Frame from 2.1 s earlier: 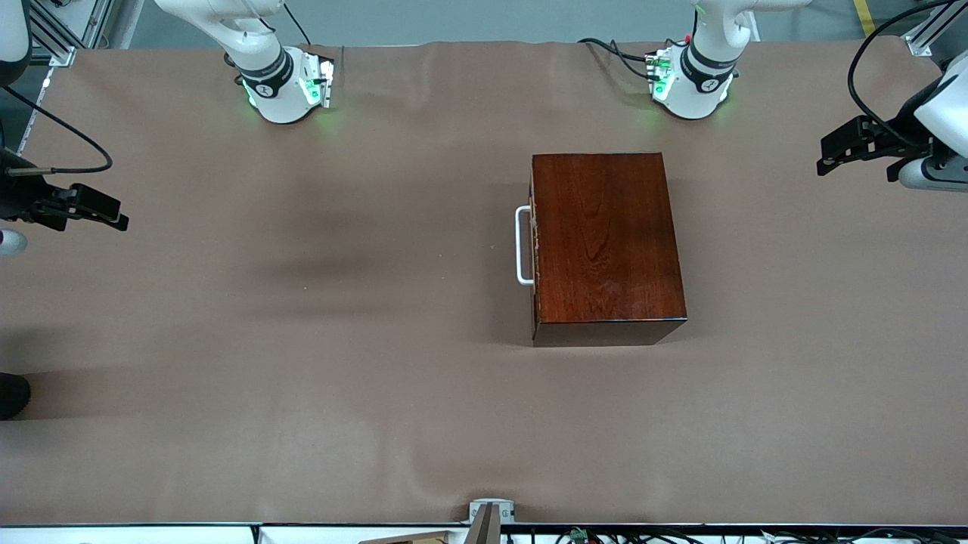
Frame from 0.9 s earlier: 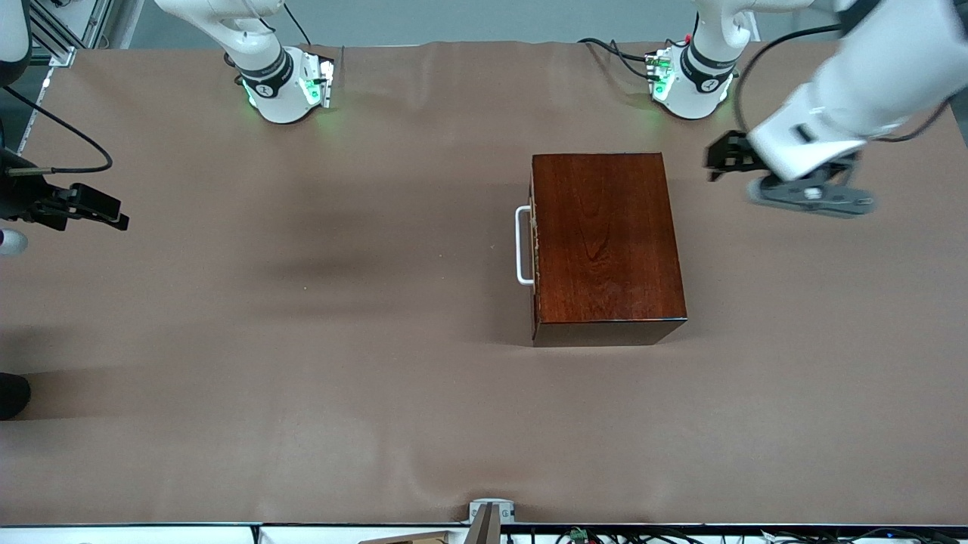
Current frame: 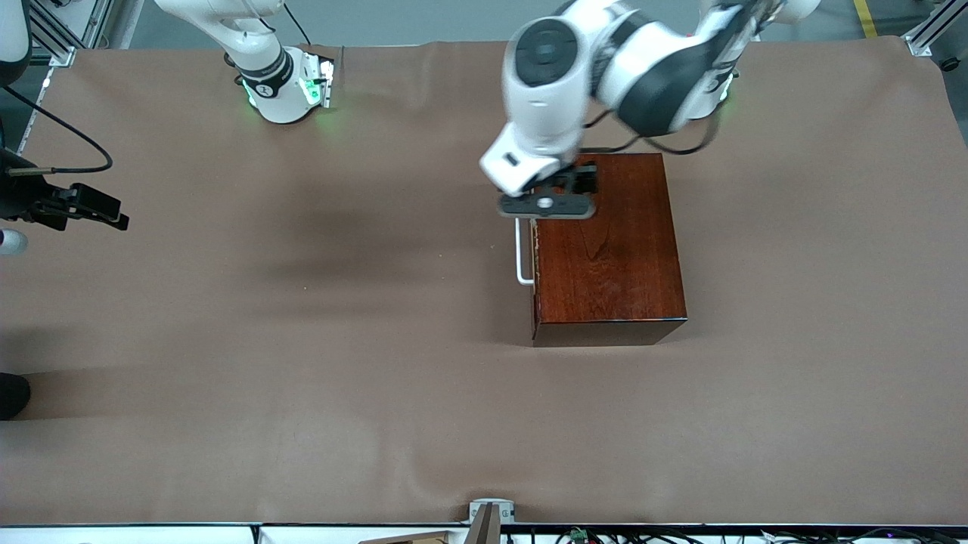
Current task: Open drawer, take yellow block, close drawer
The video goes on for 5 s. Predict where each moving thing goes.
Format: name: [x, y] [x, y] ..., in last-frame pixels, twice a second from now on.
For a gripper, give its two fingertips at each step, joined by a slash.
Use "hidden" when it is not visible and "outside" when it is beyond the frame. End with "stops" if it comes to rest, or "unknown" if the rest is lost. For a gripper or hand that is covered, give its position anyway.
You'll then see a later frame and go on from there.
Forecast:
wooden drawer with white handle: [596, 249] [596, 249] [596, 249] [595, 249] [594, 249] [592, 249] [584, 249] [572, 249] [556, 249] [541, 249] [532, 249]
yellow block: hidden hidden hidden hidden hidden hidden hidden [541, 286] [531, 286] [517, 287] [508, 288]
robot's left gripper: [523, 197]/[575, 197] [476, 218]/[521, 214] [483, 236]/[525, 227] [480, 261]/[521, 249] [478, 260]/[518, 249] [476, 258]/[516, 247] [468, 256]/[509, 246] [453, 256]/[494, 248] [434, 256]/[476, 250] [421, 255]/[463, 251] [418, 254]/[460, 252]

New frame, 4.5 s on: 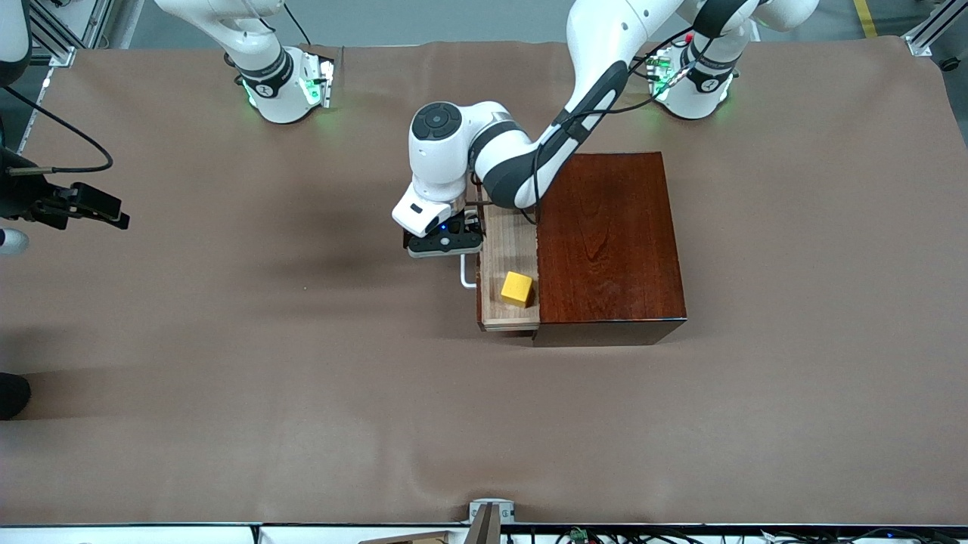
wooden drawer with white handle: [541, 249] [533, 249] [519, 249] [512, 249] stops
yellow block: [517, 287] [509, 288] [488, 286] [477, 287] stops
robot's left gripper: [421, 254]/[464, 251] [418, 255]/[461, 252] [400, 248]/[443, 248] [381, 247]/[425, 250] [405, 270]/[454, 267] [511, 313]/[560, 298] [636, 341]/[686, 325] [732, 316]/[786, 307] [747, 277]/[804, 270] [806, 250]/[869, 247] [829, 191]/[897, 192]
robot's right gripper: [68, 224]/[125, 223] [68, 224]/[125, 223] [68, 224]/[125, 223] [68, 224]/[125, 223] [70, 224]/[127, 223] [92, 218]/[146, 224] [212, 188]/[253, 218] [359, 183]/[376, 231] [458, 222]/[449, 269] [483, 247]/[468, 288] [484, 257]/[468, 297]

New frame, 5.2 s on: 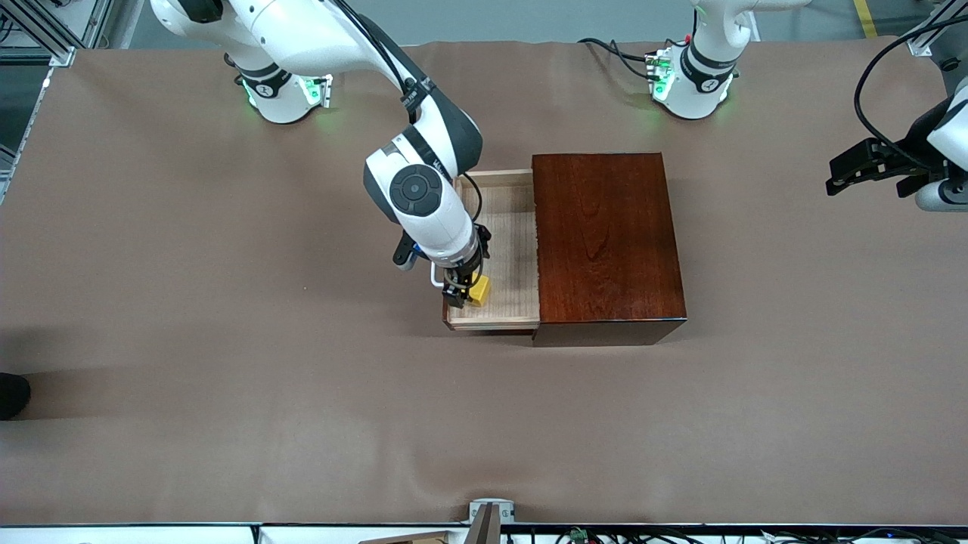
yellow block: [473, 287] [475, 284] [477, 281] [466, 274] [412, 257] [272, 276] [131, 296] [66, 302] [79, 299] [87, 280] [97, 273]
robot's left gripper: [830, 190]/[896, 192] [821, 200]/[886, 202] [810, 205]/[874, 208] [807, 206]/[871, 210] [807, 209]/[871, 213] [797, 227]/[859, 231] [721, 229]/[779, 225] [595, 221]/[648, 205] [492, 221]/[534, 193] [429, 248]/[454, 213] [413, 256]/[422, 217]
robot's right gripper: [484, 257]/[468, 298] [491, 257]/[476, 295] [494, 268]/[485, 292] [495, 256]/[486, 282] [450, 228]/[450, 258] [274, 251]/[290, 277] [113, 272]/[139, 285] [44, 282]/[71, 289] [71, 283]/[96, 291] [74, 261]/[97, 269] [87, 255]/[108, 262]

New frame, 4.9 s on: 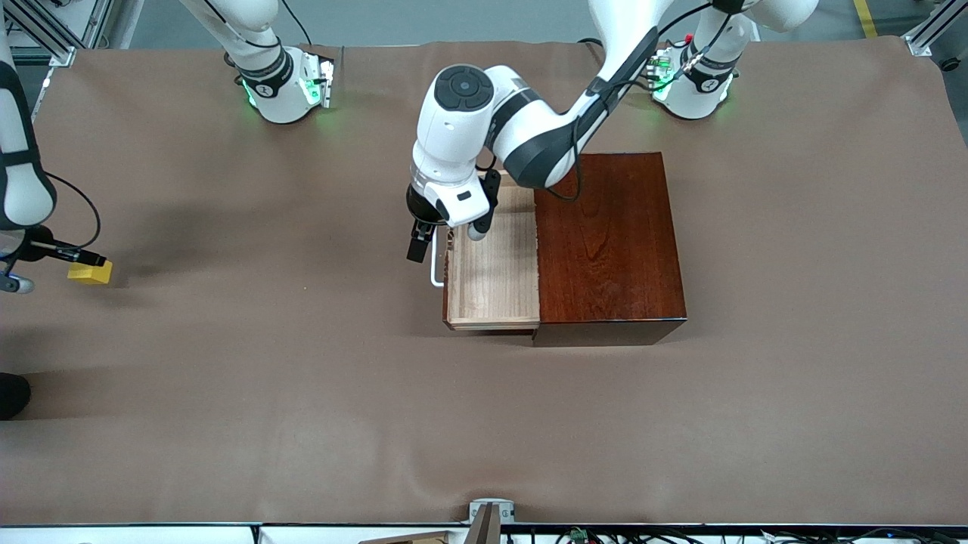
wooden drawer with white handle: [510, 249] [510, 249] [511, 249] [528, 249] [562, 249] [576, 249] [589, 249] stops
yellow block: [91, 272] [114, 276] [124, 275] stops
robot's left gripper: [414, 258]/[426, 219] [417, 257]/[424, 218] [436, 255]/[441, 216] [456, 256]/[458, 215] [495, 257]/[494, 216] [531, 261]/[527, 220] [530, 259]/[525, 218] [536, 260]/[533, 214] [737, 347]/[730, 292] [818, 349]/[832, 298] [822, 291]/[858, 254]
robot's right gripper: [80, 254]/[101, 260] [102, 260]/[122, 265] [107, 260]/[133, 268] [64, 257]/[101, 267] [13, 244]/[66, 249] [50, 221]/[109, 219] [64, 222]/[122, 221] stops

